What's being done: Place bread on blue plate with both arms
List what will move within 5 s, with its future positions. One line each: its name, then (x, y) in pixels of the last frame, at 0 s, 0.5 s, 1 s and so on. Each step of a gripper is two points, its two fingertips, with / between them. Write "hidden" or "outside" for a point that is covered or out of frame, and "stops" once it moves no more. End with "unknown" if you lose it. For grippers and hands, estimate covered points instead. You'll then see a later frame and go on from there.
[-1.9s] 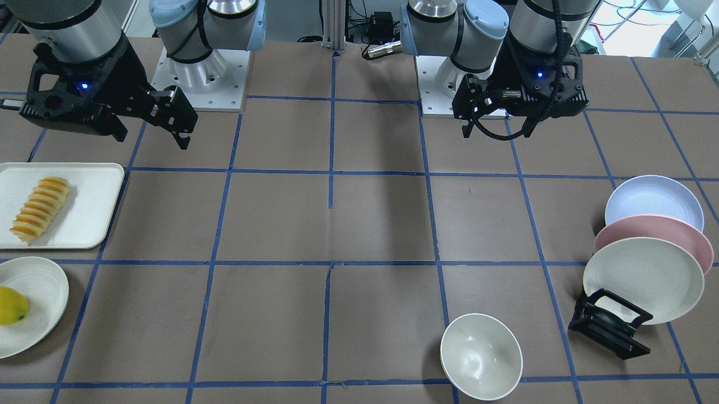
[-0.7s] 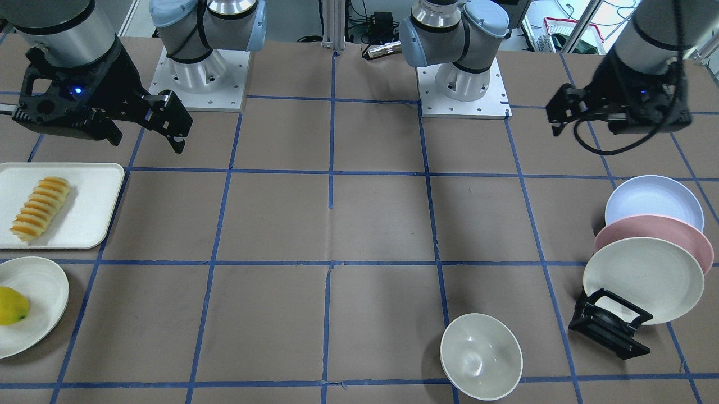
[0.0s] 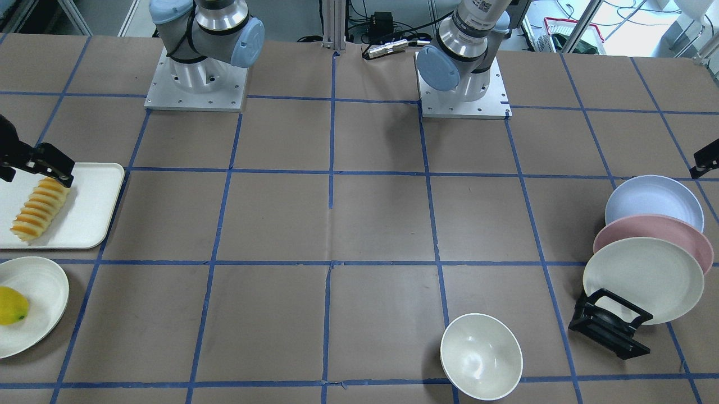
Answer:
ridged bread loaf: (40, 208) (40, 208) (40, 208) (40, 208) (40, 208) (41, 207) (37, 206) (31, 204) (46, 205) (61, 206) (83, 209)
blue plate: (654, 213) (654, 213) (654, 213) (654, 213) (654, 213) (657, 196) (657, 173) (615, 162) (536, 188) (456, 215) (398, 232)
robot's left gripper: outside/(692, 173) outside/(697, 195) outside/(687, 215) (708, 223)/(680, 223) (696, 226)/(696, 226) (702, 220)/(702, 220) (701, 177)/(701, 177) (668, 163)/(668, 163) (597, 174)/(597, 174) (502, 222)/(502, 222) (410, 249)/(410, 249)
robot's right gripper: (72, 182)/(18, 176) (44, 184)/outside (40, 195)/outside (41, 205)/(2, 195) (53, 209)/(17, 200) (60, 210)/(30, 202) (48, 206)/(41, 204) (28, 199)/(21, 198) (28, 198)/(22, 197) (71, 204)/(65, 203) (97, 207)/(91, 207)

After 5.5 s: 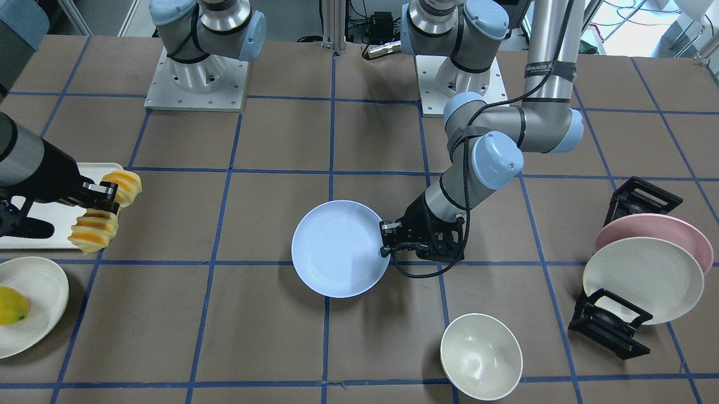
ridged bread loaf: (106, 211) (161, 227) (217, 240) (277, 247) (330, 253) (337, 252) stops
blue plate: (340, 248) (328, 249) (320, 250) stops
robot's left gripper: (371, 252)/(371, 252) (400, 256)/(369, 251) (481, 217)/(435, 211) (526, 168)/(473, 163) (530, 164)/(476, 159) (533, 159)/(478, 155) stops
robot's right gripper: (128, 211)/(122, 211) (166, 222)/(160, 222) (248, 242)/(242, 242) (315, 246)/(309, 246) (331, 248)/(326, 248) (339, 247)/(320, 248) (345, 243)/(304, 244) (307, 227)/(261, 225) (233, 186)/(180, 180) (202, 163)/(147, 156) (199, 146)/(142, 139)

